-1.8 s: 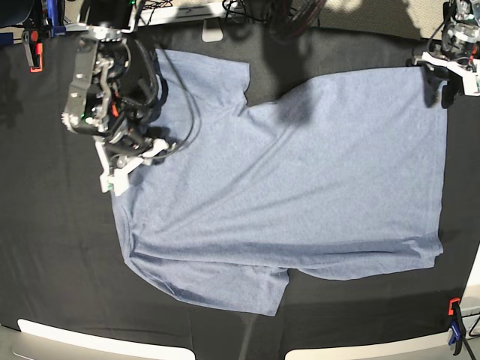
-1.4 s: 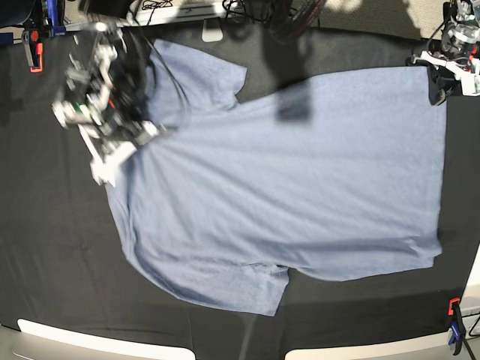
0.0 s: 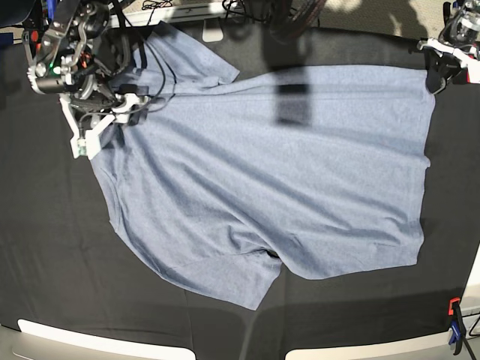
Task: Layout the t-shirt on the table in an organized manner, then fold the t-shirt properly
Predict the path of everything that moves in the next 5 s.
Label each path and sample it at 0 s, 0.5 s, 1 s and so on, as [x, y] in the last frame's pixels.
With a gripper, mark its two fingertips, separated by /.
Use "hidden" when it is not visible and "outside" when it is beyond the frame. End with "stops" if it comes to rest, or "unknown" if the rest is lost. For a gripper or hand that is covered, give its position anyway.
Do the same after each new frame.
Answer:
blue t-shirt: [259, 167] [259, 167] [259, 167] [259, 167] [259, 167] [259, 167] [259, 167] [259, 167] [262, 170] [265, 173] [268, 176]
robot's left gripper: [434, 84]/[433, 84] [435, 87]/[435, 87] [435, 87]/[434, 87] [435, 87]/[435, 87] [435, 88]/[434, 88] [436, 88]/[435, 88] [436, 88]/[435, 88] [436, 88]/[435, 88] [458, 74]/[457, 74] [468, 81]/[467, 81] [472, 120]/[472, 120]
robot's right gripper: [135, 124]/[117, 123] [123, 91]/[104, 91] [141, 46]/[123, 46] [146, 39]/[128, 46] [153, 56]/[134, 65] [170, 47]/[153, 61] [168, 37]/[152, 49] [152, 46]/[152, 46] [160, 13]/[159, 14] [156, 36]/[155, 37] [154, 110]/[153, 110]

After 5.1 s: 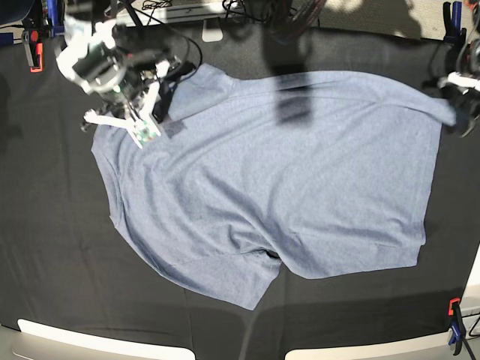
blue t-shirt: [268, 178] [269, 186] [270, 194] [267, 196] stops
robot's left gripper: [464, 130]/[464, 130] [464, 148]/[463, 148] [467, 165]/[466, 165] [461, 179]/[461, 179] [469, 177]/[453, 180] [465, 138]/[448, 140] [457, 139]/[443, 145] [436, 127]/[425, 130] [430, 128]/[429, 128] stops
robot's right gripper: [154, 123]/[153, 123] [126, 148]/[126, 149] [121, 171]/[120, 172] [134, 196]/[133, 197] [138, 195]/[122, 203] [112, 172]/[95, 178] [116, 141]/[99, 147] [115, 141]/[99, 147] [123, 133]/[106, 136] [113, 123]/[97, 121] [118, 111]/[104, 108]

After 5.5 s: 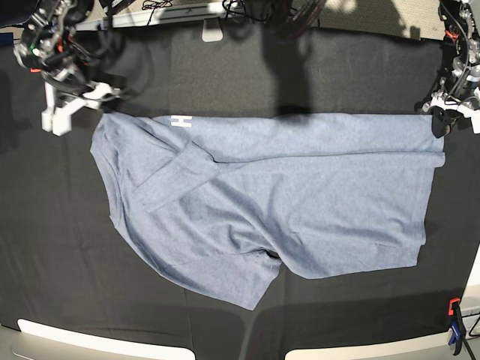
blue t-shirt: [265, 196] [266, 195] [267, 194] [267, 166] [264, 152] [263, 146] stops
robot's left gripper: [431, 129]/[430, 129] [432, 130]/[431, 130] [432, 130]/[431, 130] [452, 98]/[451, 98] [449, 83]/[448, 83] [458, 81]/[443, 80] outside/[475, 132] [471, 205]/[456, 208] [445, 223]/[430, 229] [436, 215]/[423, 220] [423, 212]/[414, 215]
robot's right gripper: [108, 108]/[95, 104] [123, 119]/[110, 116] [116, 122]/[115, 122] [88, 72]/[87, 72] [72, 43]/[71, 43] [88, 49]/[72, 48] [72, 105]/[56, 104] [122, 163]/[103, 167] [125, 173]/[106, 177] [127, 174]/[108, 178] [128, 176]/[109, 180]

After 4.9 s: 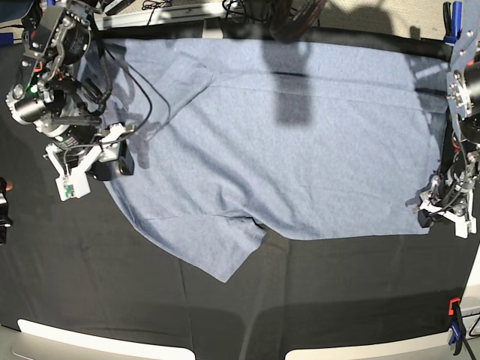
blue t-shirt: [263, 146] [263, 146] [263, 146] [263, 146] [263, 146] [263, 147] [263, 147] [263, 149] [265, 154] [267, 157] [268, 151]
robot's left gripper: [425, 213]/[415, 216] [413, 213]/[410, 214] [411, 214]/[410, 214] [411, 214]/[410, 214] [411, 214]/[410, 214] [411, 213]/[410, 214] [411, 213]/[410, 214] [404, 223]/[404, 223] [412, 230]/[411, 230] [426, 241]/[425, 241] [436, 221]/[435, 221]
robot's right gripper: [128, 175]/[109, 179] [127, 184]/[108, 188] [135, 219]/[111, 224] [175, 246]/[155, 251] [170, 250]/[150, 250] [162, 240]/[142, 240] [165, 231]/[148, 233] [156, 241]/[155, 241] [143, 260]/[143, 261] [139, 268]/[139, 268] [137, 250]/[136, 250]

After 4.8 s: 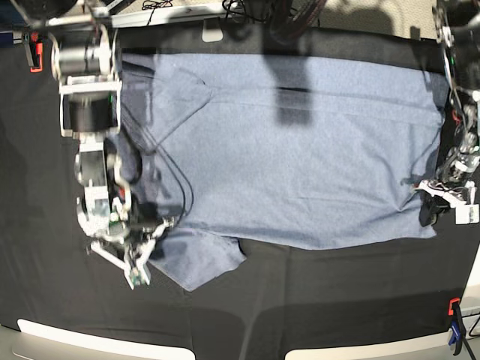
blue t-shirt: [267, 156] [270, 145] [270, 134] [269, 127] [265, 123] [265, 122] stops
robot's left gripper: [425, 222]/[424, 222] [441, 207]/[441, 207] [436, 193]/[436, 193] [444, 180]/[443, 180] [439, 155]/[438, 155] [440, 152]/[439, 152] [441, 155]/[441, 155] [441, 155]/[441, 155] [441, 155]/[441, 155] [441, 155]/[441, 155] [447, 153]/[435, 155]
robot's right gripper: [143, 257]/[142, 257] [124, 236]/[123, 236] [96, 207]/[96, 207] [101, 178]/[100, 178] [98, 172]/[97, 172] [120, 176]/[103, 178] [142, 164]/[123, 175] [133, 156]/[120, 164] [121, 173]/[120, 173] [118, 152]/[117, 152] [127, 141]/[122, 144]

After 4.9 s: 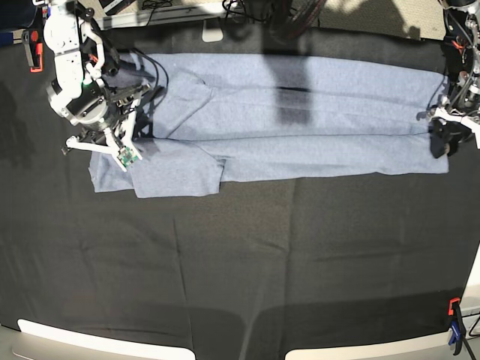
robot's left gripper: [445, 153]/[436, 155] [460, 160]/[447, 161] [455, 179]/[441, 179] [444, 175]/[431, 176] stops
robot's right gripper: [124, 143]/[123, 143] [142, 151]/[130, 159] [150, 202]/[122, 210] [157, 198]/[132, 201] [147, 201]/[122, 202] [143, 199]/[136, 200] [138, 202]/[127, 203] [144, 208]/[124, 209] [145, 205]/[123, 207] [155, 193]/[134, 194] [149, 198]/[142, 198]

